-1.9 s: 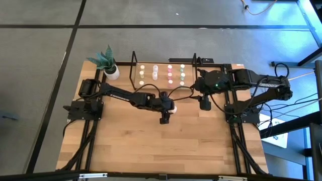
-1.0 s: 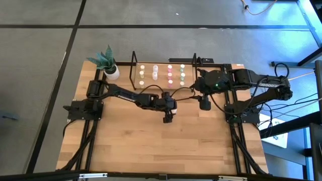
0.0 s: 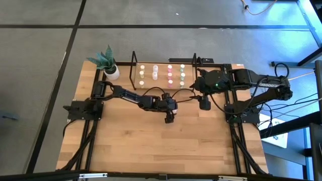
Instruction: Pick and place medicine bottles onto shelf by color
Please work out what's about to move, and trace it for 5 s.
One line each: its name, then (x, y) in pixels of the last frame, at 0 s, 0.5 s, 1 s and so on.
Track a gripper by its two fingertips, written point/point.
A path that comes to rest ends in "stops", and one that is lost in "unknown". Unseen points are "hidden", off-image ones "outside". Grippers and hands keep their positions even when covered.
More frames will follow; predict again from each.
pale pink medicine bottle: (173, 109) (173, 109) (173, 109) (166, 100) (156, 89) hidden hidden hidden hidden hidden hidden
robot's left gripper: (174, 104)/(176, 114) (175, 106)/(176, 112) (175, 107)/(176, 110) (167, 98)/(169, 101) (155, 88)/(158, 90) (152, 86)/(156, 87) stops
robot's right gripper: (190, 97)/(190, 88) (190, 97)/(190, 88) (190, 97)/(190, 88) (189, 97)/(190, 88) (189, 97)/(189, 88) (189, 97)/(189, 87) (185, 94)/(186, 84) stops

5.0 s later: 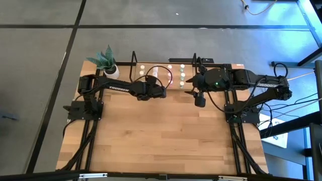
robot's left gripper: (152, 84)/(156, 85) (152, 83)/(156, 84) (153, 82)/(156, 83) (153, 83)/(157, 83) (152, 82)/(157, 83) (152, 82)/(157, 83) (152, 82)/(158, 83) (151, 82)/(158, 83) (151, 81)/(158, 83) (151, 77)/(158, 80) (145, 83)/(150, 88)

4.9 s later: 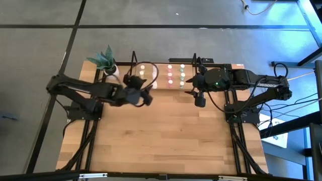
robot's left gripper: (147, 80)/(153, 85) (135, 94)/(135, 94) (123, 94)/(123, 94) (121, 98)/(121, 98) (125, 101)/(125, 101) (117, 95)/(117, 95) (117, 95)/(117, 95) (125, 102)/(125, 102) (126, 103)/(126, 103) (126, 100)/(126, 100) (126, 100)/(126, 100)
robot's right gripper: (185, 92)/(186, 82) (185, 92)/(186, 82) (183, 91)/(185, 82) (196, 88)/(196, 87) (213, 92)/(213, 92) (221, 94)/(221, 94) (221, 95)/(221, 95) (208, 103)/(208, 103) (203, 102)/(203, 102) stops

